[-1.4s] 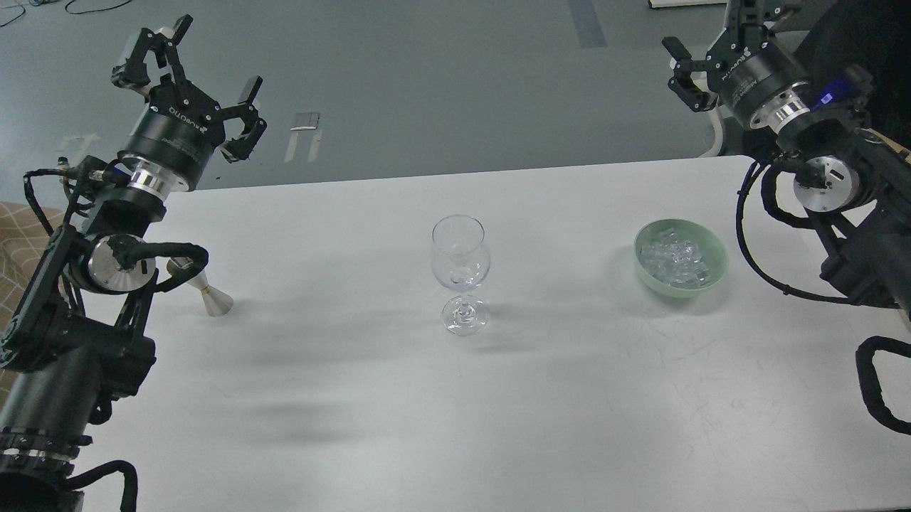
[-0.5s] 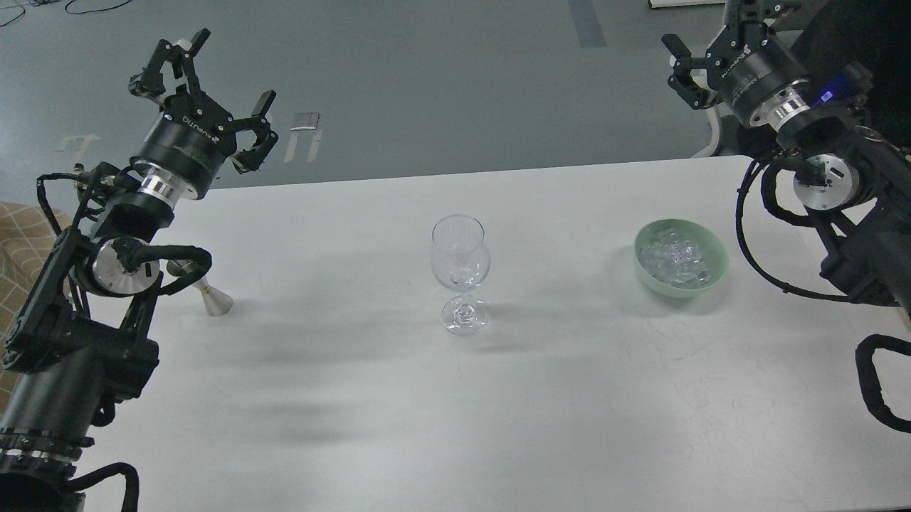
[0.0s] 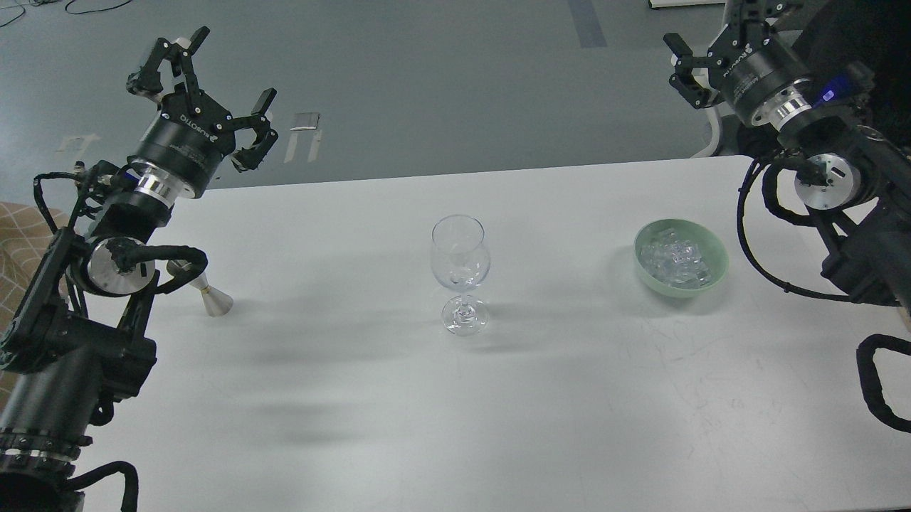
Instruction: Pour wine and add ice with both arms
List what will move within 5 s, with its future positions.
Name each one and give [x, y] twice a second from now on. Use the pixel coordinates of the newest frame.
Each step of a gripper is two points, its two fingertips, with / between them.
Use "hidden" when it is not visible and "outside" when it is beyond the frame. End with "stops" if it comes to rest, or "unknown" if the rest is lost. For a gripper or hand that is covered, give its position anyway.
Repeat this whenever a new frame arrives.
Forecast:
robot's left gripper: [204, 31]/[267, 86] [212, 36]/[274, 92] [213, 44]/[274, 98] [187, 56]/[254, 106] [119, 162]/[195, 200] [102, 272]/[180, 291] [137, 297]/[209, 308] [145, 292]/[214, 300] [157, 289]/[221, 295] [164, 283]/[227, 290] [177, 275]/[227, 281]
robot's right gripper: outside/[671, 35] outside/[670, 35] outside/[670, 36] outside/[670, 36] outside/[670, 38] outside/[665, 42] outside/[665, 43] outside/[665, 45] outside/[666, 47] stops

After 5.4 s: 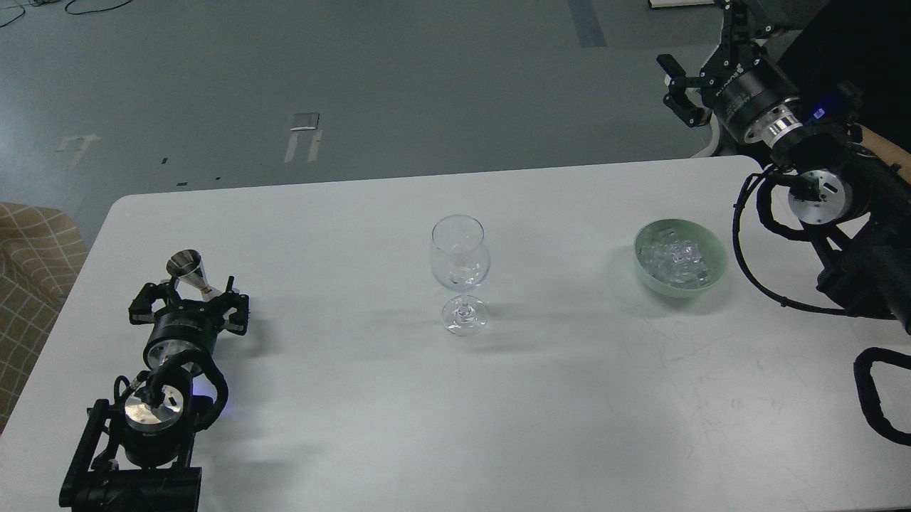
metal jigger: [201, 283] [203, 282] [206, 279] [209, 278] [209, 276] [207, 275] [208, 271] [207, 266] [196, 259] [204, 247] [236, 222]
robot's left gripper: [176, 271]/[227, 277] [189, 269]/[226, 274] [195, 266]/[226, 270] [201, 267]/[227, 271] [202, 264]/[224, 267] [198, 262]/[219, 265] [201, 261]/[216, 263] [208, 258]/[208, 258] [197, 250]/[197, 250] [209, 242]/[209, 242] [244, 208]/[244, 208]

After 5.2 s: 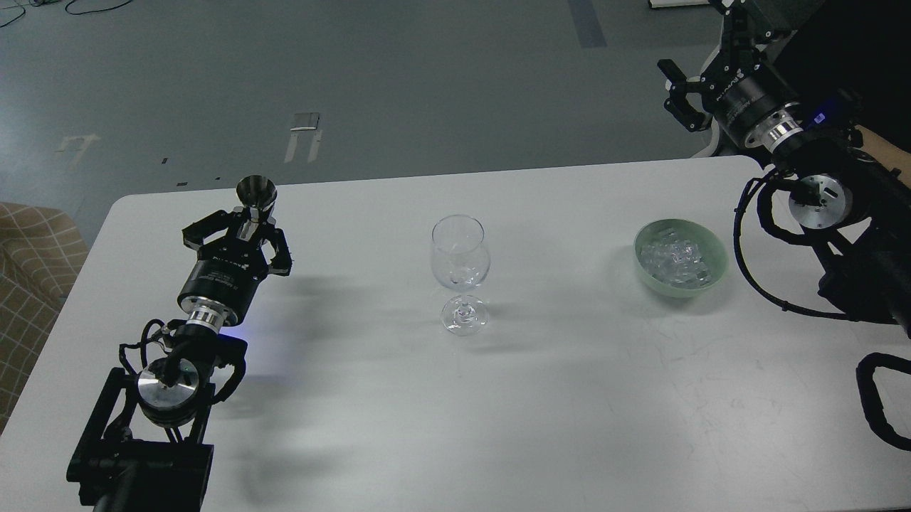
metal jigger: [249, 212] [285, 212] [321, 221] [335, 207] [347, 203] [354, 201] [368, 207] [382, 212] [379, 207] [404, 211] [409, 208]
robot's left gripper: [259, 200]/[259, 200] [303, 189]/[303, 189] [339, 202]/[339, 202] [348, 190]/[348, 190] [362, 186]/[362, 186] [368, 185]/[368, 185] [383, 189]/[383, 189] [397, 193]/[397, 193] [391, 190]/[391, 190] [417, 194]/[417, 194] [417, 193]/[417, 193]

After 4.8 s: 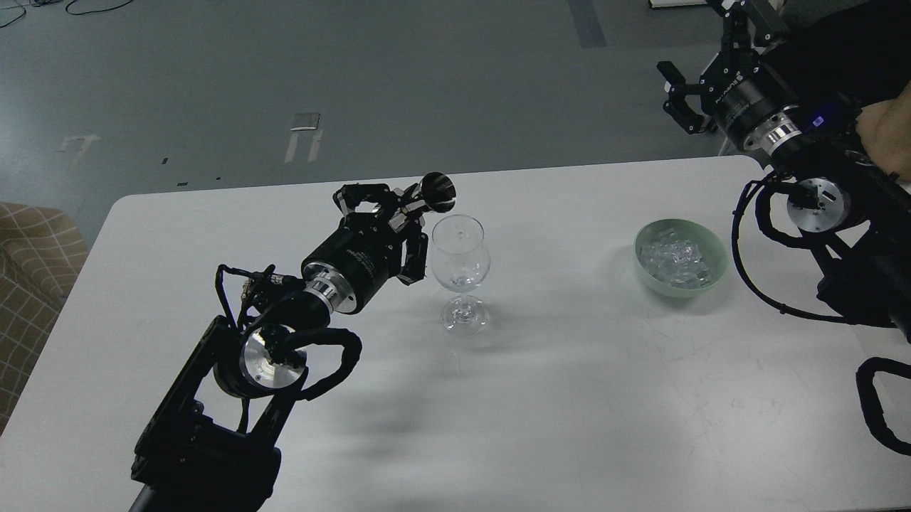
metal jigger: [410, 209] [406, 207] [402, 202] [399, 196] [403, 195] [410, 198] [417, 201] [395, 196] [396, 188] [413, 185] [404, 179]
robot's left gripper: [419, 192]/[419, 192] [411, 193]/[411, 193] [408, 188]/[408, 188] [410, 181]/[410, 181] [407, 175]/[407, 175] [401, 176]/[401, 176] [420, 183]/[420, 183] [396, 178]/[396, 178] [395, 170]/[395, 170] [425, 168]/[425, 168] [407, 160]/[407, 160]

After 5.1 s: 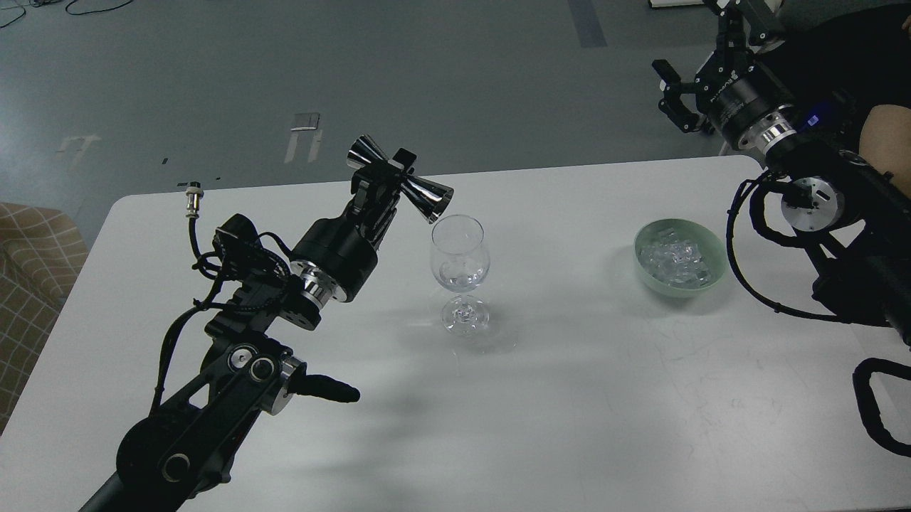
metal jigger: [400, 178] [427, 164] [400, 155] [365, 141] [312, 186] [260, 231] [228, 263] [225, 285] stops
robot's left gripper: [409, 159]/[409, 159] [436, 143]/[436, 143] [431, 145]/[431, 145] [366, 121]/[366, 121] [264, 164]/[264, 164] [263, 223]/[263, 223] [236, 253]/[236, 253] [229, 277]/[229, 277] [229, 280]/[229, 280] [227, 281]/[227, 281] [211, 279]/[243, 283]
robot's right gripper: outside/[659, 62] outside outside outside/[674, 30] [721, 9]/[682, 72] [718, 23]/[680, 85] [712, 41]/[676, 101] [710, 48]/[675, 107] stops

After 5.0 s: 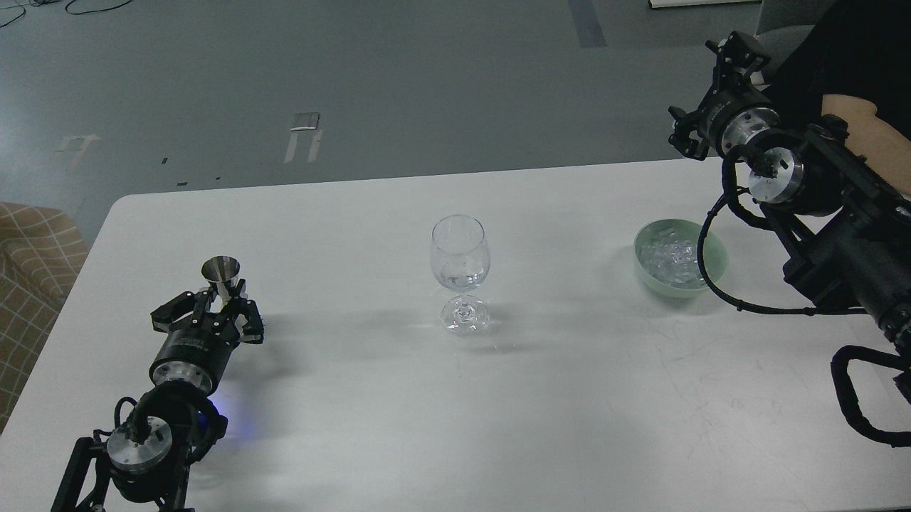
robot's left gripper: [211, 278]/[244, 283] [212, 277]/[244, 281] [201, 279]/[260, 288] [203, 290]/[263, 300] [162, 326]/[227, 337] outside/[66, 277] outside [54, 3]/[133, 63] outside/[187, 57] [184, 35]/[226, 89] [228, 41]/[264, 96]
robot's right gripper: [711, 48]/[675, 108] [711, 49]/[676, 109] [711, 48]/[676, 108] [711, 50]/[676, 109] [711, 51]/[676, 111] [713, 43]/[678, 104] [714, 36]/[678, 98] [714, 29]/[677, 91] [707, 32]/[671, 95] [699, 45]/[682, 109] [742, 104]/[786, 130]

